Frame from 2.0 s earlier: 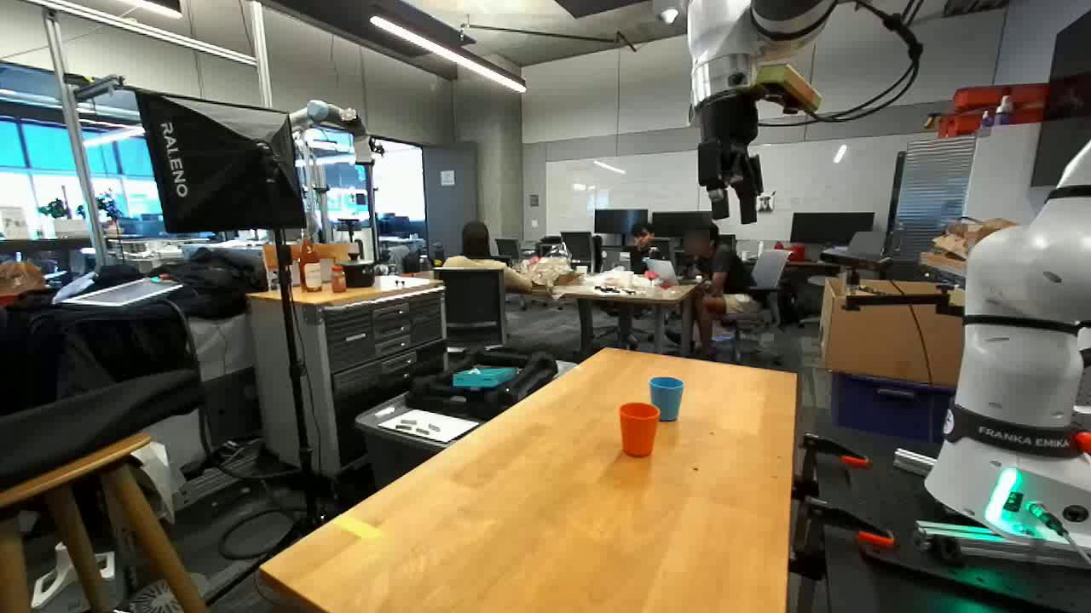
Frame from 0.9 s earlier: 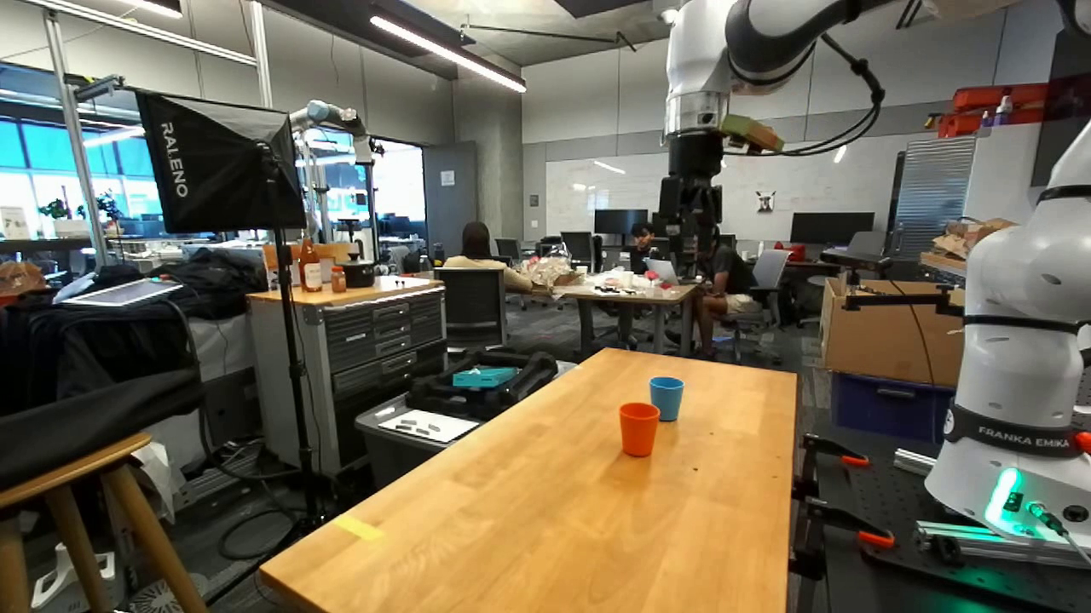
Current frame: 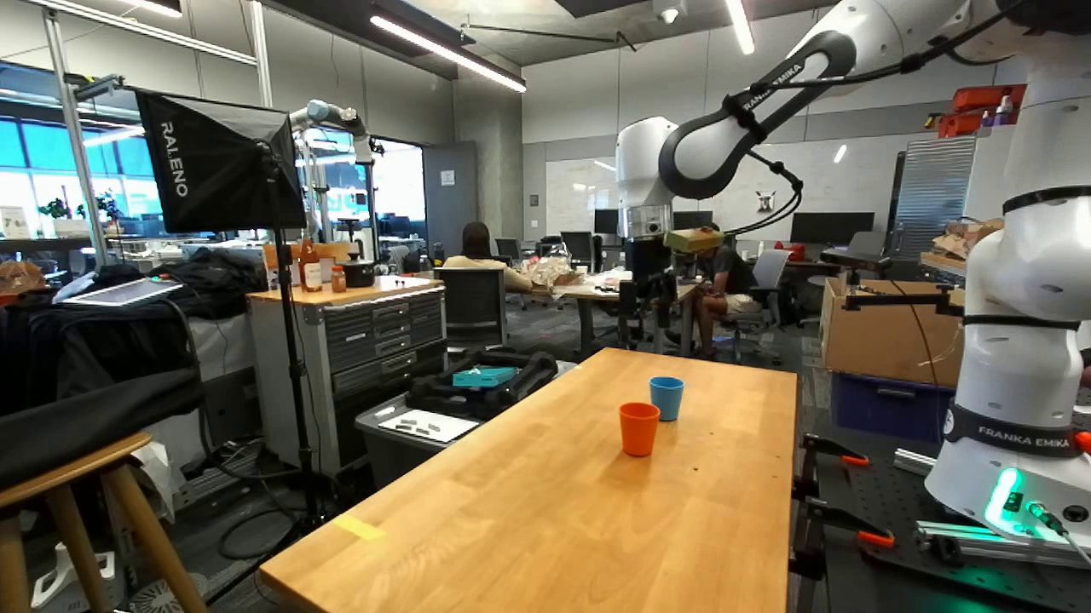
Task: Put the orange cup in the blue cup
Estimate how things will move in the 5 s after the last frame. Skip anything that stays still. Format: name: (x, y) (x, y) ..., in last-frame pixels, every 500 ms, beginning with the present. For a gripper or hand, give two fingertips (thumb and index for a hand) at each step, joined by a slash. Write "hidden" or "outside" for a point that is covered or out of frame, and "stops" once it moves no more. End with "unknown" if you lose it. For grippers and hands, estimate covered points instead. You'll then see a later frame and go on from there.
orange cup: (639, 429) (639, 429) (639, 429) (639, 429) (639, 429) (647, 429) (641, 429) (633, 425) (628, 413) (617, 394) (612, 365)
human hand on the left: outside outside outside (95, 431)/(85, 443) (89, 443)/(72, 453) (65, 449)/(49, 459) (20, 460)/(14, 470) (47, 421)/(37, 448) (89, 422)/(70, 441) outside outside
human hand on the right: outside outside (48, 344)/(56, 352) (94, 309)/(107, 314) (257, 376)/(266, 381) (334, 342)/(341, 349) (356, 342)/(363, 349) (384, 392)/(390, 400) (386, 430)/(385, 437) (262, 499)/(266, 507) outside
gripper: (663, 328)/(639, 340) (663, 351)/(640, 366) (661, 378)/(639, 394) (660, 401)/(638, 420) (651, 417)/(630, 437) (645, 435)/(630, 450) (628, 434)/(624, 437) (618, 415)/(617, 415) (613, 403)/(612, 404) (605, 384)/(604, 385) (591, 343)/(590, 344)

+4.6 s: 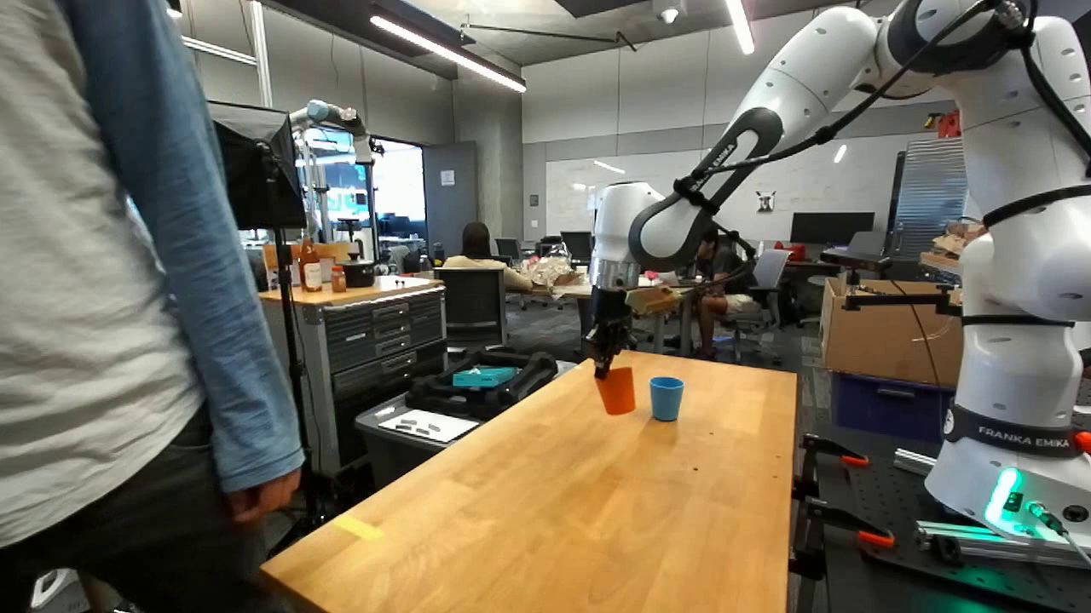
orange cup: (615, 390) (611, 359) (607, 328) (626, 320) (652, 312) (666, 313) (671, 324) (666, 337) (660, 351) (660, 358) (660, 369)
gripper: (602, 378)/(601, 378) (590, 334)/(589, 334) (593, 309)/(591, 310) (612, 306)/(610, 306) (640, 297)/(638, 297) (654, 300)/(653, 301) (659, 313)/(658, 313) (651, 324)/(650, 325) (647, 340)/(646, 340) stops

